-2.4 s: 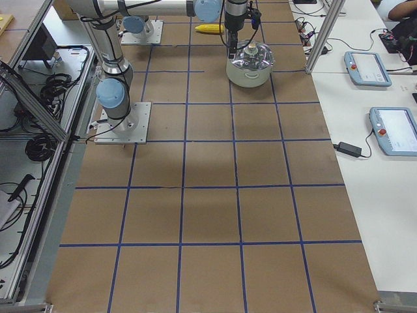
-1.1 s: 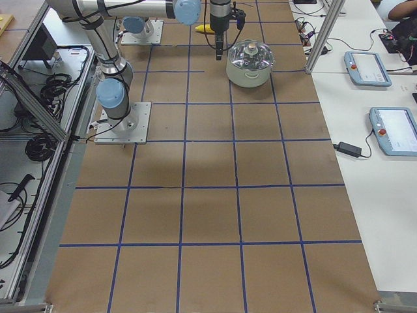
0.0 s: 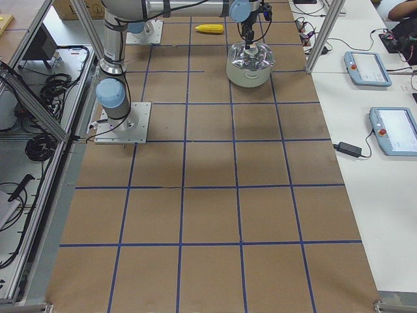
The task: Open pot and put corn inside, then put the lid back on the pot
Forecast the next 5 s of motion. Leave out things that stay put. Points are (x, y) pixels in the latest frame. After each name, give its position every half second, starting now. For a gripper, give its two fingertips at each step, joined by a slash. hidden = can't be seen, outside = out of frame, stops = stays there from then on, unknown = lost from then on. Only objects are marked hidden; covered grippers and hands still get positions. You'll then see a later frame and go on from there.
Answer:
glass pot lid: (251, 54) (251, 54) (251, 54) (251, 54) (251, 54) (251, 54) (251, 54) (251, 54) (253, 52) (260, 49) (269, 63)
robot's left gripper: outside outside outside outside outside outside outside outside outside outside outside/(216, 4)
robot's right gripper: (244, 37)/(247, 49) (250, 39)/(254, 50) (249, 41)/(253, 50) (248, 43)/(252, 52) (249, 44)/(252, 53) (251, 46)/(255, 53) (251, 46)/(254, 53) (252, 46)/(254, 52) (254, 44)/(256, 50) (260, 39)/(263, 45) (274, 51)/(279, 57)

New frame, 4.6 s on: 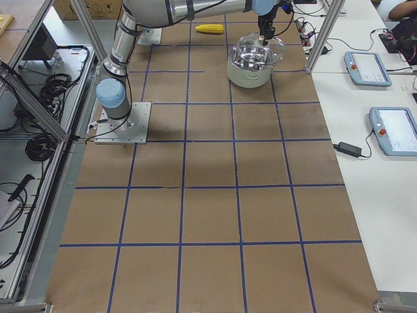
glass pot lid: (261, 49) (270, 66) (278, 83) (281, 88) (280, 89) (280, 89) (280, 89) (280, 90) (280, 90) (280, 86) (279, 78)
yellow corn cob: (209, 29) hidden hidden hidden hidden hidden (236, 19) (241, 30) (246, 41) (250, 52) (252, 63)
robot's left gripper: outside outside/(215, 7) (217, 17)/(216, 25) (215, 24)/(213, 32) (216, 28)/(216, 31) (226, 25)/(226, 27) (239, 21)/(239, 23) (253, 33)/(253, 35) (257, 44)/(257, 47) (257, 43)/(257, 50) (257, 31)/(258, 40)
robot's right gripper: (262, 39)/(265, 45) (277, 54)/(281, 61) (283, 74)/(287, 82) (282, 80)/(285, 88) (282, 79)/(286, 87) (282, 78)/(286, 86) (282, 79)/(286, 87) (282, 79)/(285, 87) (282, 79)/(285, 87) (282, 79)/(286, 87) (280, 72)/(284, 79)

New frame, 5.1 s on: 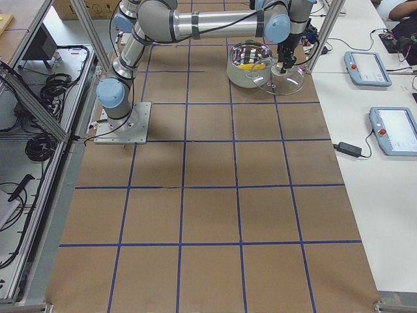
glass pot lid: (278, 76) (271, 67) (265, 57) (262, 56) (259, 55) (256, 54) (254, 54) stops
robot's left gripper: (256, 24)/(257, 33) (243, 0)/(244, 9) outside outside stops
robot's right gripper: (279, 66)/(282, 73) (270, 50)/(272, 56) (266, 48)/(268, 53) (264, 46)/(265, 52) (260, 44)/(262, 50) (255, 47)/(256, 52) stops

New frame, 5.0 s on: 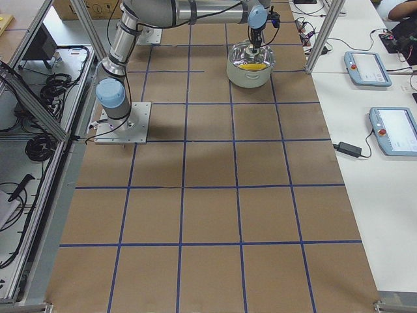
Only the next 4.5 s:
robot's right gripper: (253, 47)/(254, 53) (252, 46)/(254, 51) (252, 46)/(253, 52) (252, 46)/(254, 52) (254, 45)/(255, 52) (258, 40)/(260, 51) (264, 38)/(266, 50) (250, 39)/(251, 52) (220, 40)/(220, 53) (216, 40)/(216, 53)

